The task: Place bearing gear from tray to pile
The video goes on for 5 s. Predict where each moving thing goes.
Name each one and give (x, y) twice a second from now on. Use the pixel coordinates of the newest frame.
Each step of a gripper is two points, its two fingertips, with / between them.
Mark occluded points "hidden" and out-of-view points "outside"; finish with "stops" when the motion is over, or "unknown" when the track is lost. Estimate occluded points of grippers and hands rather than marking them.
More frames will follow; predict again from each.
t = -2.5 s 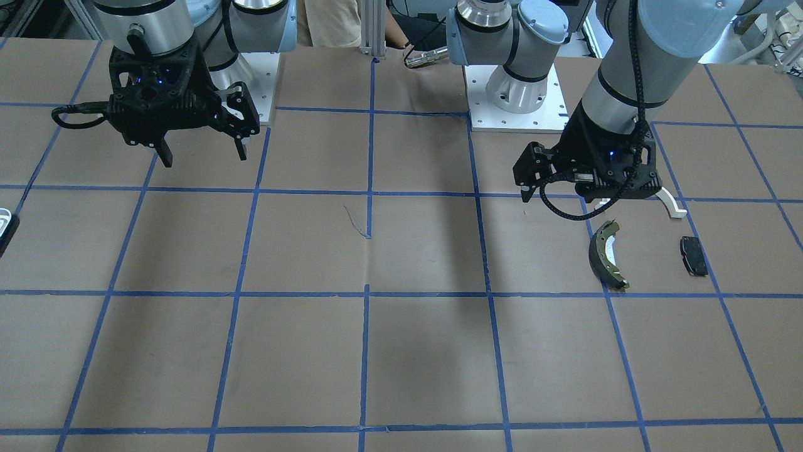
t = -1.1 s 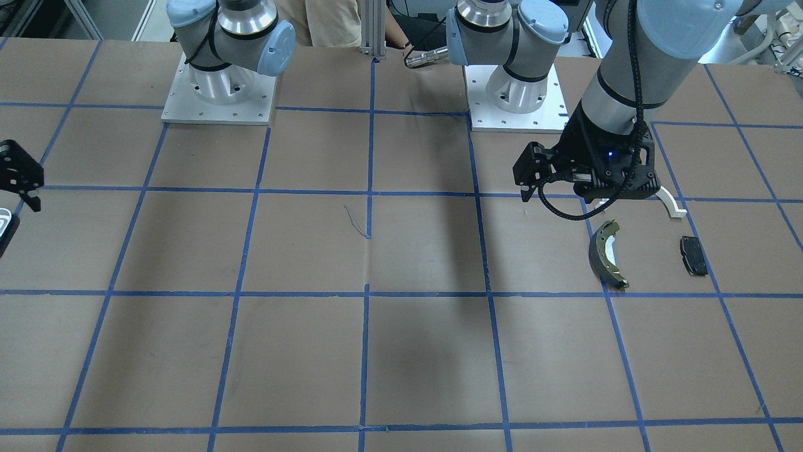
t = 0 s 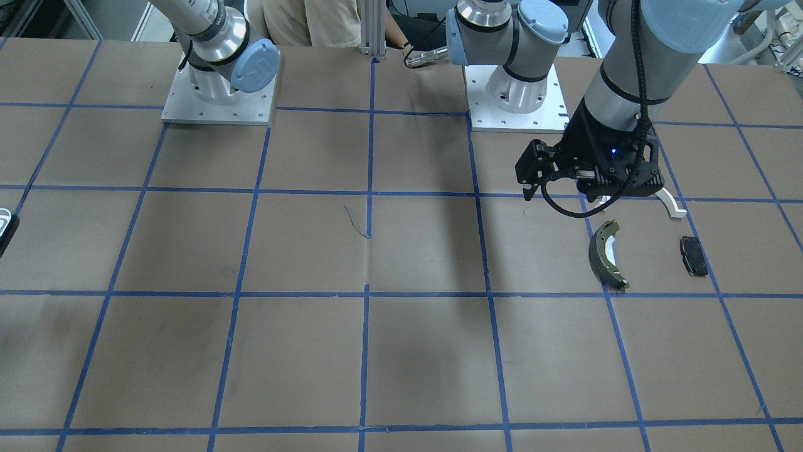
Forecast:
robot's right gripper: outside outside outside outside outside outside outside outside (151, 320)/(135, 323) (328, 274)/(315, 274) (392, 237)/(381, 238)

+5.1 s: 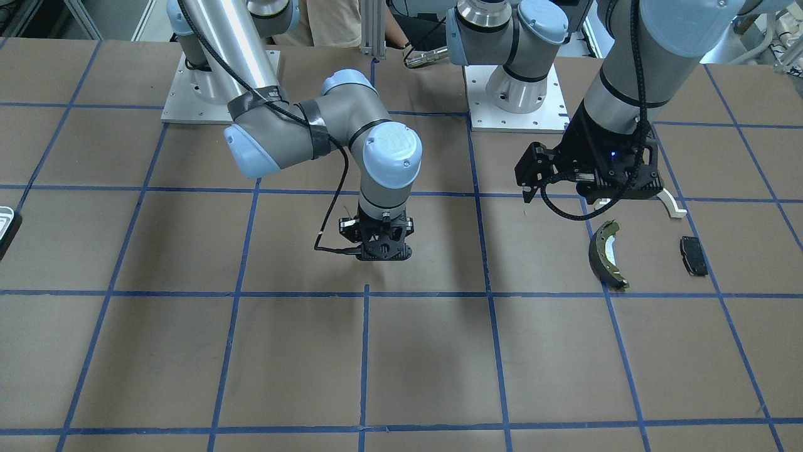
robot's left gripper: (582, 201)/(526, 200) (581, 202)/(525, 200) (538, 210)/(484, 210) (462, 224)/(414, 223) (436, 233)/(393, 230) (425, 242)/(383, 239) (416, 247)/(385, 244) (414, 247)/(388, 244) (406, 247)/(395, 246) (445, 261)/(433, 260) (590, 276)/(577, 273)
robot's right gripper: (395, 237)/(383, 237) (388, 256)/(357, 257) (260, 299)/(207, 299) (68, 296)/(12, 295) outside outside outside outside outside outside (40, 310)/(24, 311)

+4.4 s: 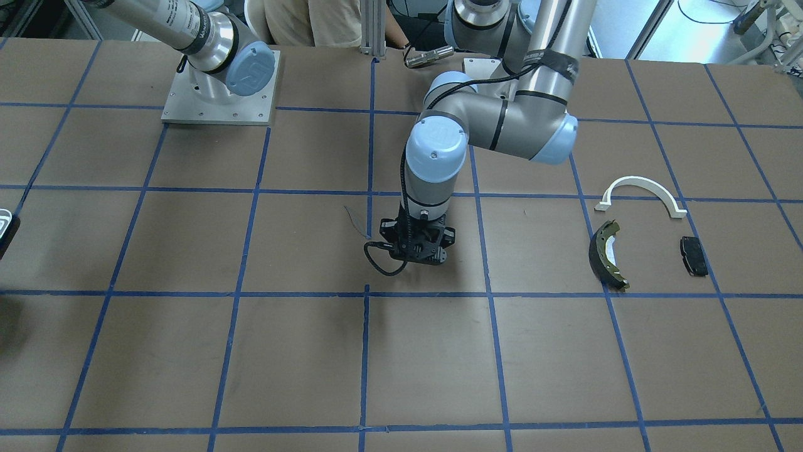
robot's left gripper: (425, 257)/(413, 255) (556, 274)/(542, 272) (658, 269)/(646, 268) (671, 256)/(659, 255) (656, 256)/(645, 255) (646, 251)/(636, 250) (643, 251)/(633, 250) (663, 254)/(627, 251) (654, 262)/(608, 263) (524, 255)/(475, 258) (447, 248)/(401, 247)
robot's right gripper: outside outside (226, 298)/(212, 299) (379, 260)/(367, 259) (414, 245)/(398, 246) (374, 271)/(327, 274) (270, 240)/(204, 246) (254, 184)/(189, 190) (238, 175)/(172, 181) stops

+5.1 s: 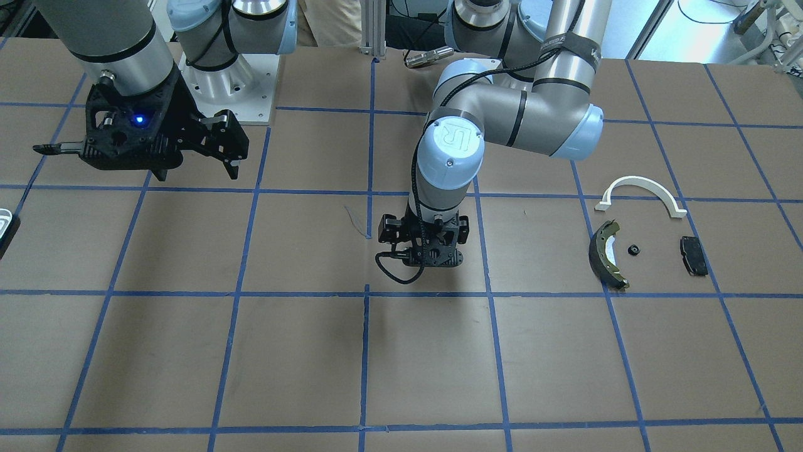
robot's left gripper: (442, 247)/(397, 246) (433, 244)/(392, 242) (426, 247)/(396, 246) (421, 252)/(399, 250) (411, 253)/(401, 253) (447, 271)/(435, 271) (553, 283)/(541, 283) (649, 281)/(637, 280) (702, 262)/(691, 261) (679, 256)/(669, 254) (658, 252)/(649, 250)
robot's right gripper: (235, 173)/(169, 175) (236, 175)/(173, 169) (234, 176)/(171, 170) (236, 177)/(173, 171) (235, 179)/(172, 172) (232, 180)/(170, 173) (227, 182)/(165, 175) (220, 183)/(158, 175) stops

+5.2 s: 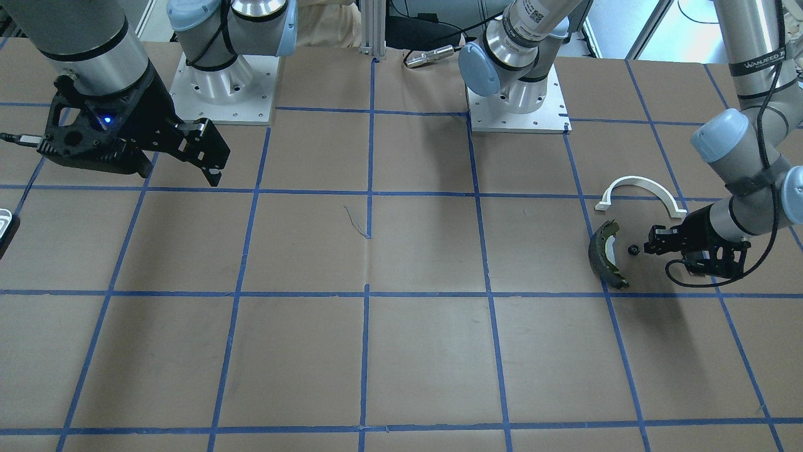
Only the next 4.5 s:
robot's left gripper: (653, 250)/(644, 249) (651, 249)/(642, 247) (650, 249)/(641, 247) (666, 250)/(637, 245) (691, 257)/(648, 247) (678, 245)/(625, 240) (610, 224)/(554, 221) (580, 205)/(524, 201) (570, 195)/(515, 189) (574, 187)/(518, 182)

